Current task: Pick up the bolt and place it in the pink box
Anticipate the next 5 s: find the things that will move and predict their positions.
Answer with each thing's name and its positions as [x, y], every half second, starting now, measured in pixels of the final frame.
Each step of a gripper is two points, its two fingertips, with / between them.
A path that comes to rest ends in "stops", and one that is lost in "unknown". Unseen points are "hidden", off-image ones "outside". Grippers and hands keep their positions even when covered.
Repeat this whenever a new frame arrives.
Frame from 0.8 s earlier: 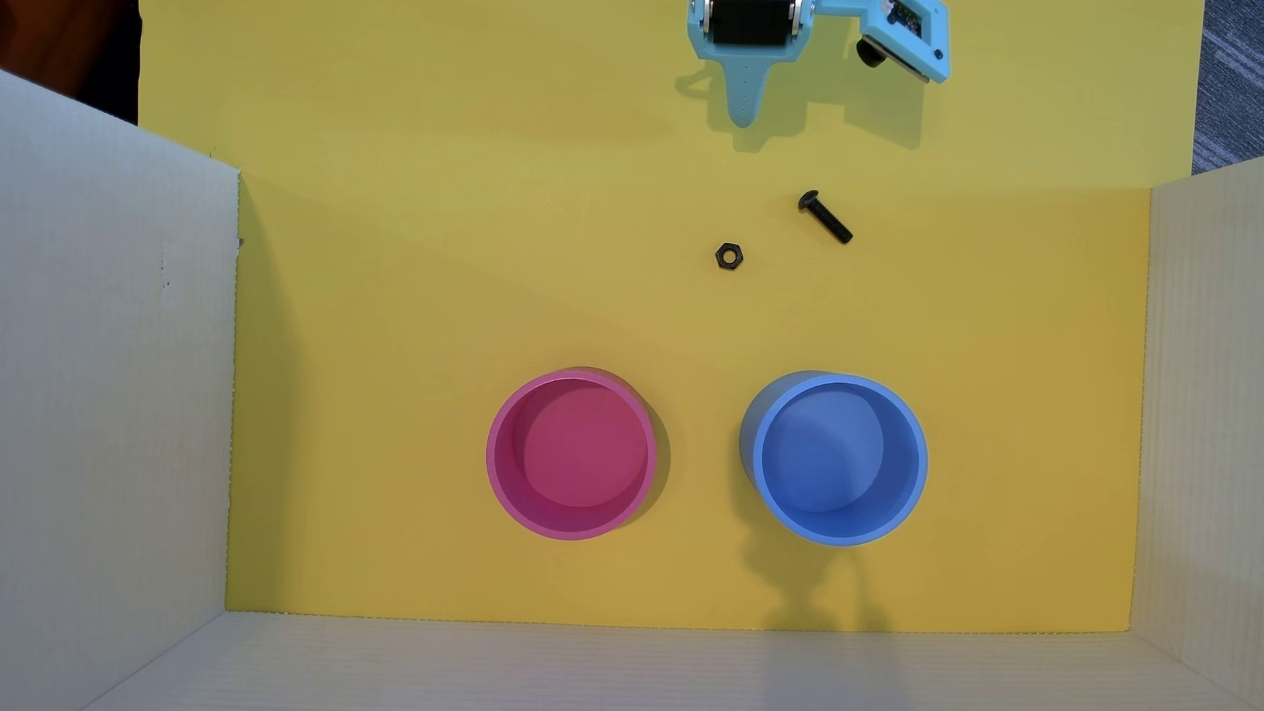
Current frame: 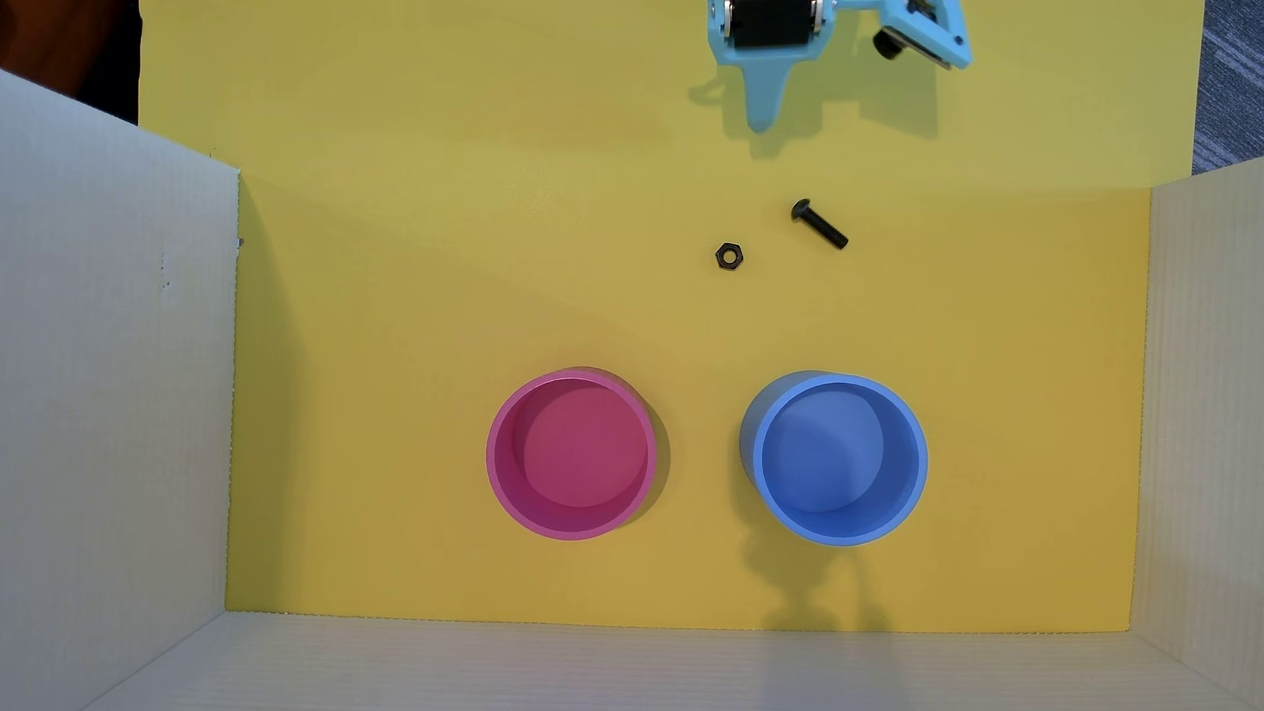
black bolt: [818, 223] [810, 257] [802, 290] [797, 305] [796, 292] [796, 293] [796, 289] [797, 283] [785, 279] hidden hidden
gripper: [751, 122]/[751, 122] [802, 91]/[802, 93] [811, 130]/[812, 132] [800, 165]/[801, 168] [811, 212]/[815, 225] [805, 214]/[815, 247] [802, 238]/[811, 270] [795, 246]/[804, 277] [794, 256]/[795, 261] [716, 302]/[716, 307] [619, 402]/[618, 408]

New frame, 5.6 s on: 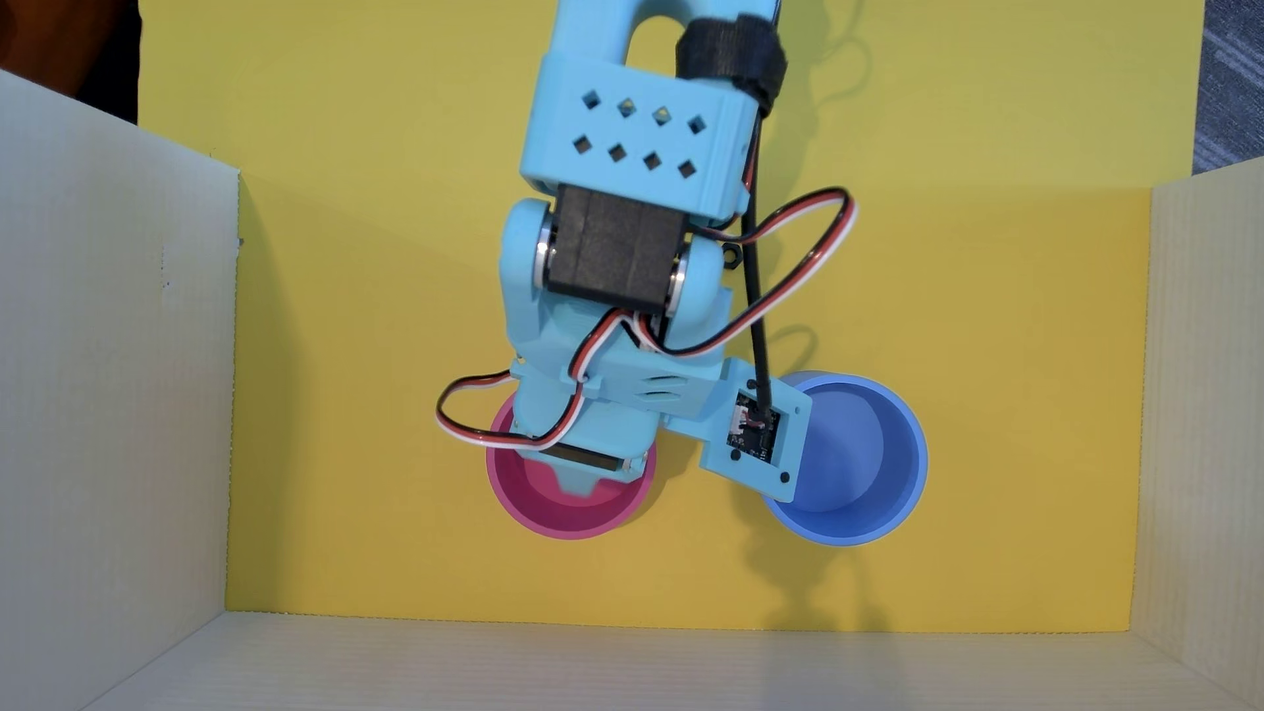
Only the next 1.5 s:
black bolt: hidden hidden [596, 423] [589, 391]
gripper: [608, 416]/[602, 454] [625, 330]/[625, 332] [692, 228]/[692, 228] [771, 179]/[772, 180]

